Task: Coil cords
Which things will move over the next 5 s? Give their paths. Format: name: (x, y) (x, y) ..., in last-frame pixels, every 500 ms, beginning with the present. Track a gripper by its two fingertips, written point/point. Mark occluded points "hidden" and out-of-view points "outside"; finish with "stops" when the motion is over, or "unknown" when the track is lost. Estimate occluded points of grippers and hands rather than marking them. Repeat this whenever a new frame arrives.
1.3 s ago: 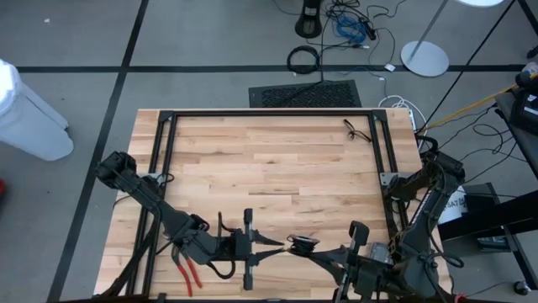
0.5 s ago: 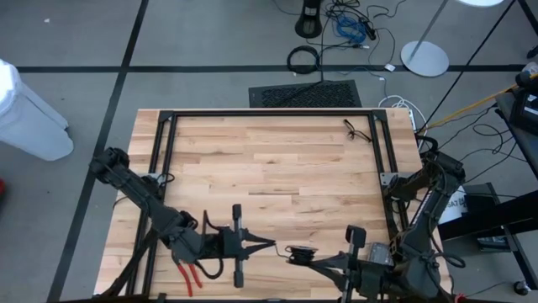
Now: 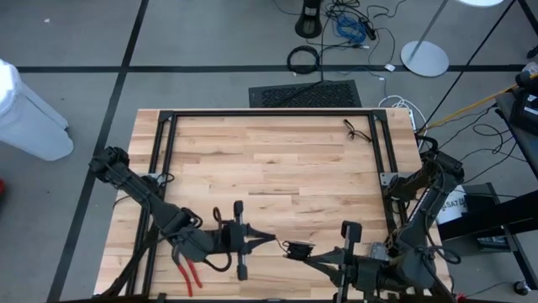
black wire spool: (298, 251) (296, 250) (293, 250) (290, 249) (288, 250) (287, 250) (287, 249) (287, 249) (284, 252) (279, 253) (275, 254)
robot's left gripper: (275, 237)/(275, 237) (275, 246)/(275, 251) (256, 251)/(255, 260) (267, 254)/(268, 263) (272, 251)/(273, 260) (270, 254)/(271, 263) (273, 253)/(273, 262) (277, 250)/(277, 259) (277, 254)/(277, 262) (277, 258)/(277, 258) (275, 257)/(275, 258)
robot's right gripper: (306, 261)/(306, 261) (299, 254)/(299, 254) (300, 256)/(300, 256) (296, 257)/(296, 257) (293, 259)/(293, 259) (293, 257)/(293, 257) (292, 256)/(292, 256) (292, 257)/(292, 257) (289, 259)/(289, 259) (288, 258)/(288, 258) (307, 252)/(309, 247)

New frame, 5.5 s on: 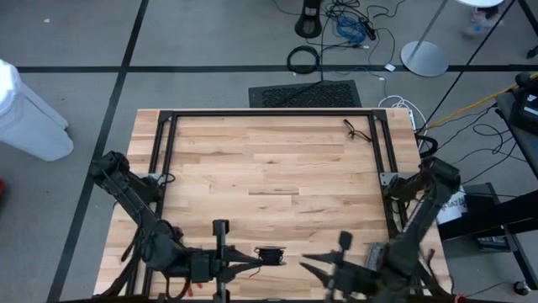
black wire spool: (270, 256) (269, 258) (266, 261) (264, 265) (261, 268) stops
robot's left gripper: (262, 263)/(262, 264) (260, 267)/(260, 267) (256, 269)/(256, 269) (252, 274)/(252, 274) (253, 272)/(253, 272) (248, 281)/(248, 281) (247, 283)/(247, 283) (248, 282)/(248, 282) (250, 278)/(250, 278) (251, 277)/(251, 277) (249, 283)/(249, 283)
robot's right gripper: (302, 261)/(304, 255) (257, 272)/(258, 265) (254, 280)/(254, 274) (255, 284)/(255, 271) (251, 279)/(250, 269) (263, 268)/(263, 268) (285, 269)/(285, 269) (269, 277)/(269, 269) (258, 278)/(257, 266) (254, 275)/(254, 274) (275, 268)/(275, 268)

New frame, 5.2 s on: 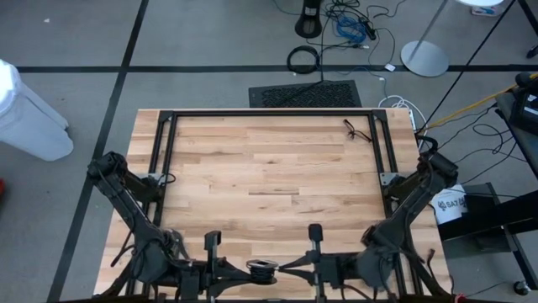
black wire spool: (262, 272) (269, 267) (269, 262) (268, 254) (270, 246) (271, 238) (274, 228) (273, 225) (271, 218) (270, 207) (270, 204)
robot's left gripper: (249, 283)/(249, 283) (260, 273)/(260, 273) (262, 270)/(262, 270) (259, 263)/(259, 263) (261, 249)/(261, 249) (264, 243)/(264, 243) (268, 234)/(268, 234) (270, 232)/(270, 232) (267, 221)/(267, 221) (266, 209)/(266, 209) (265, 209)/(265, 209)
robot's right gripper: (280, 269)/(280, 269) (281, 269)/(281, 269) (279, 262)/(279, 262) (284, 251)/(284, 251) (288, 250)/(288, 250) (291, 248)/(291, 244) (297, 234)/(298, 230) (303, 238)/(303, 234) stops

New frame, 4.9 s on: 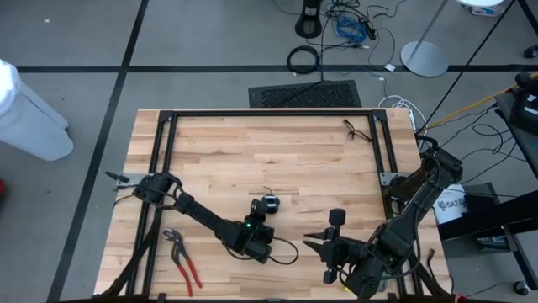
robot's left gripper: (265, 209)/(265, 209) (265, 209)/(264, 212) (264, 215)/(263, 218) (252, 216)/(252, 221) (241, 212)/(241, 212) (243, 204)/(243, 204) (256, 197)/(256, 197) (253, 187)/(253, 187) (236, 181)/(236, 181) (229, 183)/(229, 183) (222, 185)/(222, 185)
robot's right gripper: (304, 240)/(305, 235) (304, 240)/(305, 235) (304, 241)/(305, 237) (304, 238)/(305, 234) (314, 227)/(314, 227) (336, 216)/(336, 216) (338, 208)/(338, 208) (336, 207)/(336, 207) (332, 206)/(332, 206) stops

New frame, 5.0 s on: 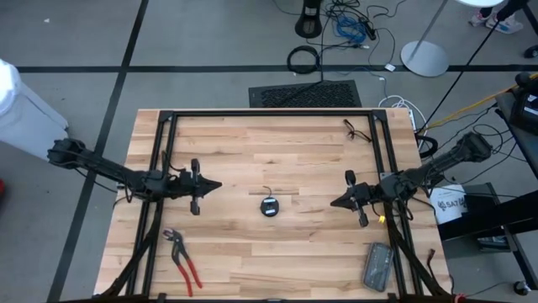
robot's left gripper: (222, 185)/(222, 185) (218, 183)/(218, 184) (213, 179)/(213, 179) stops
robot's right gripper: (330, 204)/(330, 204) (332, 205)/(332, 205) (337, 202)/(337, 202) (340, 195)/(340, 195) (338, 187)/(338, 187) (337, 186)/(337, 186) (337, 185)/(337, 185) (336, 184)/(336, 184) (336, 180)/(336, 180) stops

